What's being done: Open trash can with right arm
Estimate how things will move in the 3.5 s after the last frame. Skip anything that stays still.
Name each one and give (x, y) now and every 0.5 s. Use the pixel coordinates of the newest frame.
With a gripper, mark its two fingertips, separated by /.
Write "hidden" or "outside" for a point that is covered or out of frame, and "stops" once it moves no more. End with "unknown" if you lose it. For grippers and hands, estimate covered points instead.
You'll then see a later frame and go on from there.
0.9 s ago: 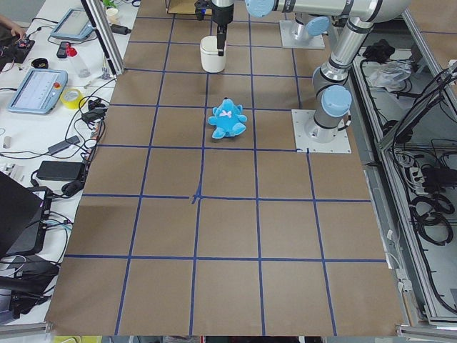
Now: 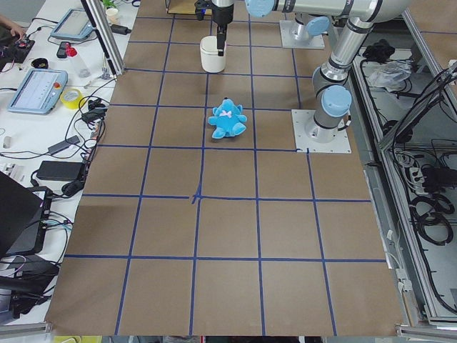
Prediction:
left gripper: (218, 33)/(218, 32) (217, 32)/(217, 32) (216, 35)/(216, 34) (215, 38)/(215, 37) (214, 41)/(214, 40) (215, 38)/(215, 37) (217, 35)/(217, 35) (218, 33)/(218, 32)

